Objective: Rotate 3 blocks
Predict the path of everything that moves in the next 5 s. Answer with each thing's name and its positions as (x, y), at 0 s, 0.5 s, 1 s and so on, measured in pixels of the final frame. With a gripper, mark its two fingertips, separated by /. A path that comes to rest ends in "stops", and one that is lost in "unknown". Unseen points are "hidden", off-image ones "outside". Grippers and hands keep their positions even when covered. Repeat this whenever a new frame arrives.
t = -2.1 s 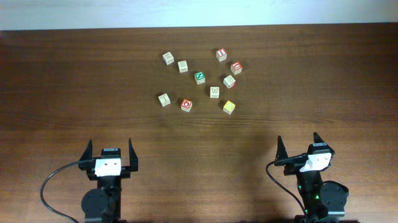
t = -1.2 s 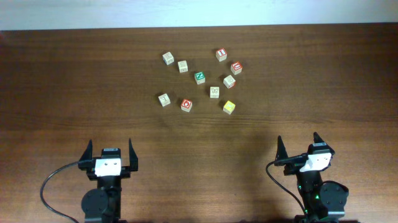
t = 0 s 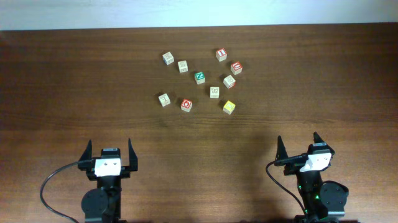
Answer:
yellow-faced wooden block: (229, 107) (229, 107) (229, 107) (229, 107) (229, 107) (229, 107) (229, 107) (229, 107) (226, 112) (223, 121) (223, 121)
robot's left gripper: (92, 141)/(128, 139) (95, 138)/(130, 138) (97, 132)/(133, 134) (104, 111)/(138, 116) (119, 97)/(148, 101) (115, 104)/(145, 101) (99, 110)/(130, 102) stops
robot's right gripper: (280, 138)/(312, 134) (280, 137)/(312, 133) (280, 137)/(315, 129) (268, 108)/(297, 99) (230, 98)/(252, 93) (223, 92)/(240, 97) (225, 104)/(236, 108) (222, 102)/(235, 107) (223, 104)/(230, 107) (217, 113)/(229, 115) (178, 85)/(191, 85)

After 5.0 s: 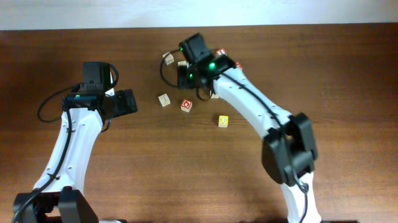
red O wooden block: (187, 105) (191, 110) (207, 121) (212, 118) stops
plain wooden block marked 1: (164, 100) (164, 100) (164, 100) (164, 100) (164, 100) hidden hidden hidden hidden (184, 117) (193, 120)
robot's right gripper: (178, 81)/(191, 82) (185, 106)/(196, 108) (202, 123)/(210, 122) (207, 121)/(217, 121) (197, 105)/(212, 105) (151, 102)/(169, 94) (159, 105)/(168, 101) (175, 113)/(188, 109) (159, 103)/(170, 96) (180, 114)/(186, 112) (195, 118)/(207, 116)

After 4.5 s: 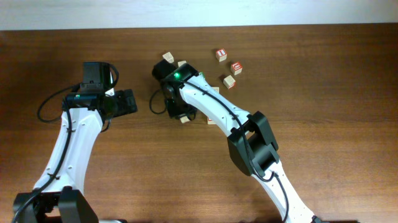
red O wooden block: (212, 118) (213, 119) (215, 119) (215, 119) (215, 119) (215, 121) (215, 121) (216, 122) (219, 122) stops
plain wooden block marked 1: (184, 117) (193, 120) (202, 123) (202, 123) (202, 123) (202, 123) (202, 123) (206, 123) (210, 125) stops
robot's right gripper: (180, 114)/(186, 112) (195, 118)/(207, 116) (227, 69)/(242, 67) (217, 93)/(222, 93) (212, 107)/(212, 107) (204, 105)/(204, 105) (191, 118)/(191, 118) (198, 118)/(198, 118) (203, 122)/(205, 122) (219, 104)/(221, 103) (220, 112)/(221, 112)

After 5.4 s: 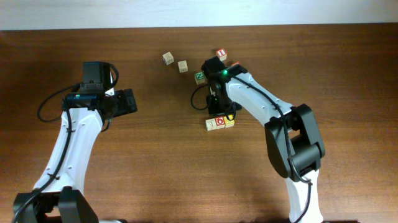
yellow-faced wooden block: (229, 121) (229, 121) (229, 121) (228, 121) (212, 128) stops
red O wooden block: (220, 123) (220, 123) (220, 123) (218, 123) (203, 127) stops
plain wooden block marked 1: (211, 125) (211, 125) (211, 125) (210, 125) (194, 127) stops
robot's left gripper: (99, 110)/(130, 102) (99, 110)/(130, 102) (106, 107)/(136, 100) (159, 105)/(174, 98) (155, 111)/(173, 103) (171, 115)/(171, 115) (179, 125)/(179, 125) (183, 124)/(183, 124) (184, 124)/(184, 124) (189, 126)/(189, 126) (189, 126)/(189, 126)
robot's right gripper: (219, 113)/(223, 112) (258, 96)/(262, 96) (254, 96)/(258, 96) (232, 116)/(233, 117) (216, 126)/(217, 126) (224, 120)/(224, 120) (223, 121)/(223, 121) (221, 122)/(221, 122) (221, 122)/(221, 122) (219, 127)/(219, 127) (217, 132)/(217, 132)

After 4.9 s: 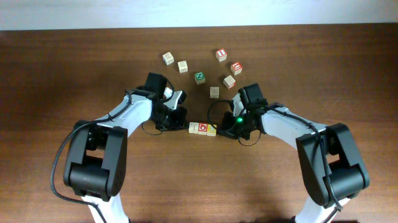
yellow-faced wooden block: (211, 130) (210, 131) (204, 127) (196, 121) (192, 120) (190, 119) (187, 119) stops
red O wooden block: (203, 129) (201, 129) (195, 126) (188, 123) stops
plain wooden block marked 1: (193, 128) (192, 127) (187, 125) (182, 124) (182, 125) (185, 125) stops
robot's left gripper: (189, 126)/(189, 126) (188, 125)/(188, 125) (186, 125)/(186, 125) (178, 124)/(178, 124) (180, 128)/(180, 128) (166, 115)/(166, 115) (116, 69)/(153, 72) (115, 70)/(153, 73) (115, 70)/(153, 73) (103, 79)/(142, 84) (105, 136)/(139, 143)
robot's right gripper: (217, 132)/(217, 132) (215, 131)/(215, 131) (212, 127)/(213, 127) (201, 122)/(201, 122) (191, 119)/(191, 119) (191, 113)/(194, 113) (306, 119)/(347, 118) (286, 131)/(319, 127) (279, 137)/(309, 135) stops

